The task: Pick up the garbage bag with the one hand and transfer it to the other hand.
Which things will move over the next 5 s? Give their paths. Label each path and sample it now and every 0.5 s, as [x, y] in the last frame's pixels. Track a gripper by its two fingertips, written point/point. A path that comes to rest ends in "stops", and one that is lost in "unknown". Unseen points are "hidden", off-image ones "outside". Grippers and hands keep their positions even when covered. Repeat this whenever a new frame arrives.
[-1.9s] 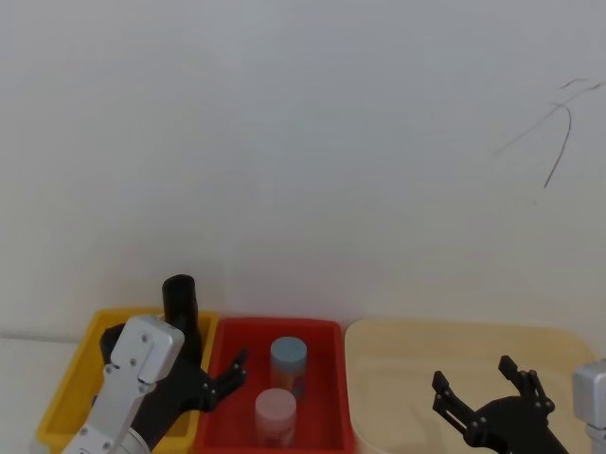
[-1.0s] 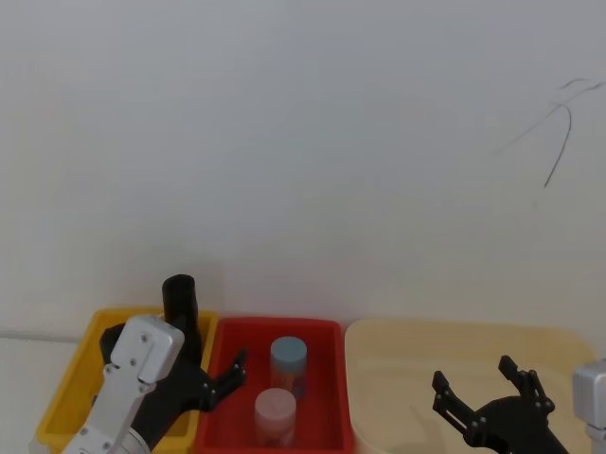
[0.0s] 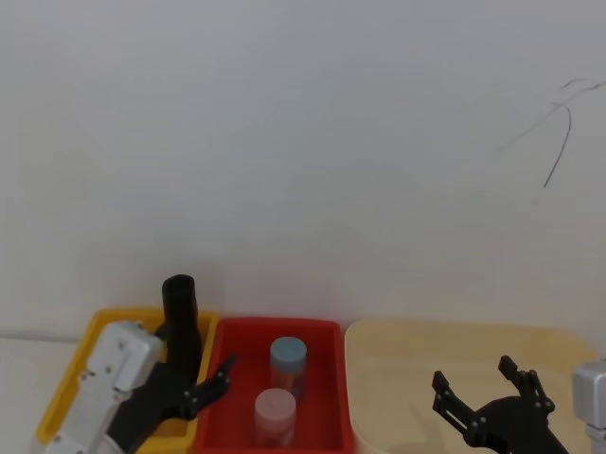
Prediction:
black garbage bag roll: [128, 380] [128, 380] [128, 380] [128, 380] [128, 380] [128, 380] [131, 380] [141, 366] [163, 332] [203, 305] [244, 302]
robot's left gripper: [169, 326]/[226, 361] [111, 342]/[168, 375] [86, 344]/[142, 374] [74, 344]/[130, 370] [91, 346]/[145, 371] [114, 340]/[165, 365] [132, 341]/[166, 358] [142, 342]/[164, 353] [170, 299]/[188, 311] [214, 247]/[232, 262] [260, 261]/[277, 279]
robot's right gripper: [436, 375]/[499, 358] [436, 375]/[499, 358] [436, 375]/[499, 358] [436, 375]/[499, 358] [436, 375]/[499, 358] [436, 375]/[499, 358] [436, 375]/[499, 358] [436, 375]/[499, 358] [436, 375]/[499, 358] [420, 379]/[481, 358] [387, 396]/[443, 363]

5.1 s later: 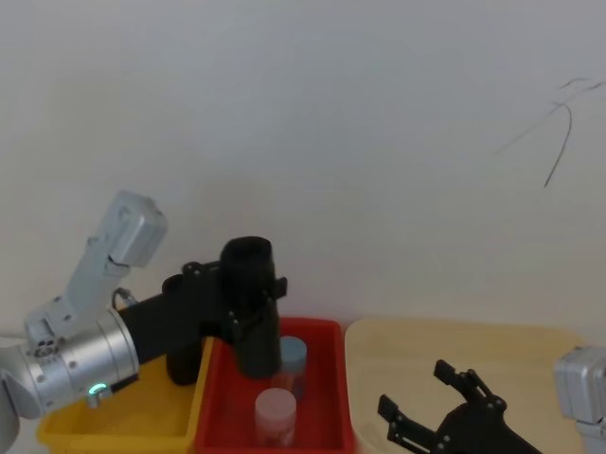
black garbage bag roll: [252, 307] [291, 330] [318, 341] [328, 347] [338, 352] [351, 361] [355, 365] [357, 367] [357, 367] [375, 355] [426, 336]
robot's left gripper: [267, 266]/[284, 284] [310, 288]/[325, 307] [339, 297]/[354, 318] [347, 303]/[361, 324] [361, 307]/[375, 329] [376, 318]/[390, 340] [381, 322]/[395, 344] [383, 322]/[396, 345] [380, 317]/[402, 351] [356, 305]/[392, 363] [303, 294]/[339, 345]
robot's right gripper: [381, 400]/[435, 365] [343, 431]/[389, 378] outside/[354, 395] [327, 452]/[366, 388] [329, 437]/[370, 377] [320, 418]/[362, 361] [309, 407]/[349, 353] [314, 390]/[336, 361] [314, 389]/[335, 360] [332, 373]/[355, 347] [385, 346]/[410, 326]

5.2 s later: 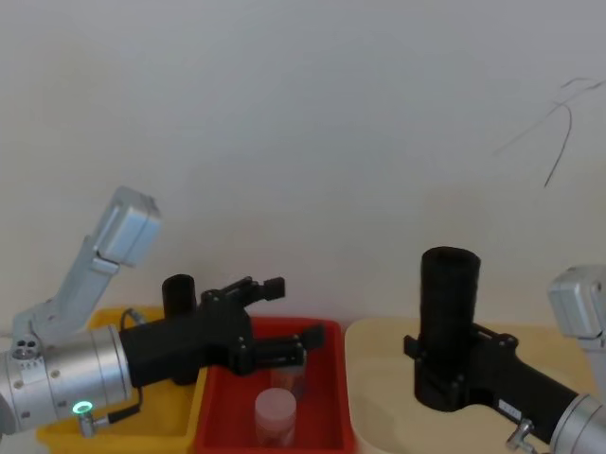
black garbage bag roll: [446, 329] [466, 322] [484, 321] [470, 391] [467, 399] stops
robot's left gripper: [284, 286]/[322, 333] [245, 272]/[291, 310] [216, 275]/[268, 304] [199, 286]/[254, 311] [195, 290]/[251, 313] stops
robot's right gripper: [407, 340]/[433, 321] [431, 329]/[456, 313] [455, 327]/[480, 312] [461, 334]/[504, 308] [457, 338]/[506, 308] [409, 355]/[453, 318] [349, 375]/[389, 335] [313, 389]/[350, 349] [283, 406]/[319, 365] [262, 415]/[298, 374] [252, 423]/[286, 382]

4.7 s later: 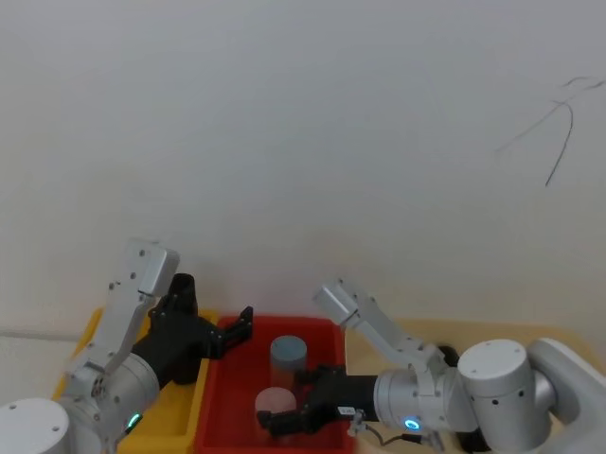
pink-lidded jar: [276, 417] [276, 417] [272, 417] [272, 417] [272, 417] [273, 416] [294, 386] [341, 324] [402, 286] [460, 317] [487, 358]
robot's right gripper: [257, 418]/[292, 377] [249, 426]/[283, 384] [244, 428]/[278, 386] [247, 429]/[280, 388] [249, 427]/[279, 390] [253, 421]/[275, 394] [273, 387]/[297, 363] [323, 315]/[350, 294] [384, 279]/[415, 260] [440, 309]/[472, 290] [466, 343]/[502, 323]

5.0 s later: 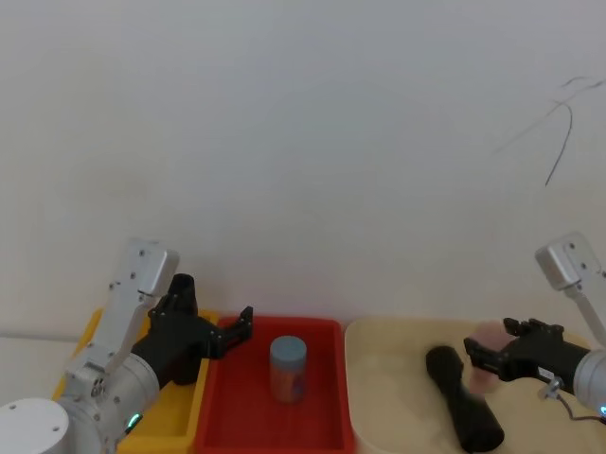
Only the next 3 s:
pink-lidded jar: [487, 358] [425, 426] [411, 438] stops
robot's left gripper: [193, 292]/[249, 314] [193, 292]/[249, 314] [203, 293]/[257, 316] [239, 302]/[291, 326] [255, 307]/[307, 331] [260, 308]/[311, 332] [262, 308]/[313, 333]
robot's right gripper: [466, 343]/[502, 323] [469, 358]/[518, 332] [471, 345]/[522, 321] [464, 314]/[519, 294] [439, 316]/[496, 302] [430, 321]/[488, 309] [427, 323]/[486, 312]

